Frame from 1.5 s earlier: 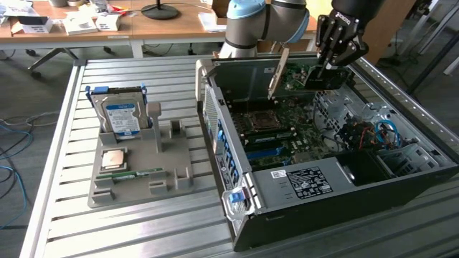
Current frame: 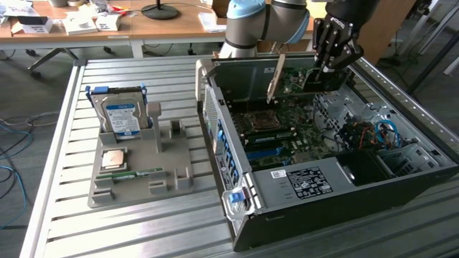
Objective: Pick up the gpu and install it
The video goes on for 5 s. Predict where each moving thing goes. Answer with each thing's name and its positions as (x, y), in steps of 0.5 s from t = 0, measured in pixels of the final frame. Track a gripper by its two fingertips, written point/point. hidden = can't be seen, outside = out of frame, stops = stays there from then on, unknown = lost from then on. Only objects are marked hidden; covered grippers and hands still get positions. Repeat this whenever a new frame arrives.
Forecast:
green graphics card: (308, 80) (308, 80) (308, 82) (306, 85) (306, 85) (303, 85) (299, 87) (296, 89) (294, 92) stops
gripper: (316, 72)/(320, 77) (316, 72)/(320, 77) (315, 74)/(319, 79) (314, 77)/(317, 81) (314, 77)/(317, 82) (311, 78)/(314, 83) (307, 78)/(310, 83) (304, 80)/(307, 85) (302, 83)/(305, 88) stops

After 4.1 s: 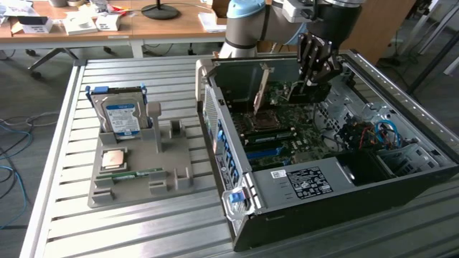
green graphics card: (293, 92) (293, 93) (294, 94) (294, 96) (295, 98) (296, 99) (295, 101) (293, 104) (292, 106) (291, 109) (290, 111)
gripper: (302, 84)/(305, 89) (301, 85)/(304, 90) (301, 86)/(304, 91) (303, 89)/(306, 94) (304, 90)/(307, 96) (304, 91)/(307, 96) (303, 93)/(306, 98) (301, 96)/(304, 102) (300, 99)/(303, 105) (299, 102)/(302, 107) (298, 104)/(301, 109)

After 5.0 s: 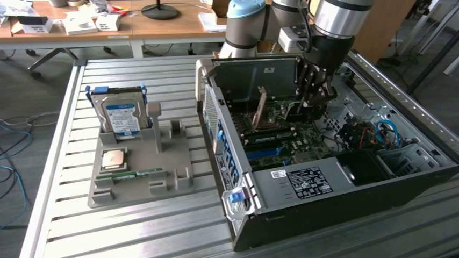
green graphics card: (290, 111) (289, 113) (288, 115) (286, 115) (286, 116) (285, 118) (285, 120) (284, 121) (283, 123) (282, 126) (281, 128)
gripper: (298, 104)/(301, 109) (297, 106)/(300, 111) (297, 107)/(299, 112) (295, 108)/(298, 113) (294, 108)/(296, 114) (295, 111)/(298, 116) (296, 113)/(299, 118) (294, 114)/(296, 119) (292, 117)/(295, 122) (291, 118)/(294, 123) (289, 121)/(292, 127)

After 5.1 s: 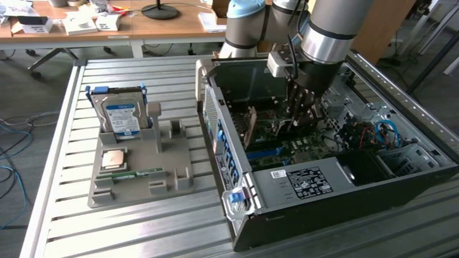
green graphics card: (280, 128) (280, 129) (279, 130) (278, 132) (277, 133) (277, 135) (276, 135) stops
gripper: (289, 122)/(292, 127) (289, 122)/(291, 127) (287, 123)/(290, 128) (286, 124)/(289, 130) (285, 126)/(288, 131) (284, 127)/(287, 132) (284, 128)/(287, 133) (283, 128)/(286, 133) stops

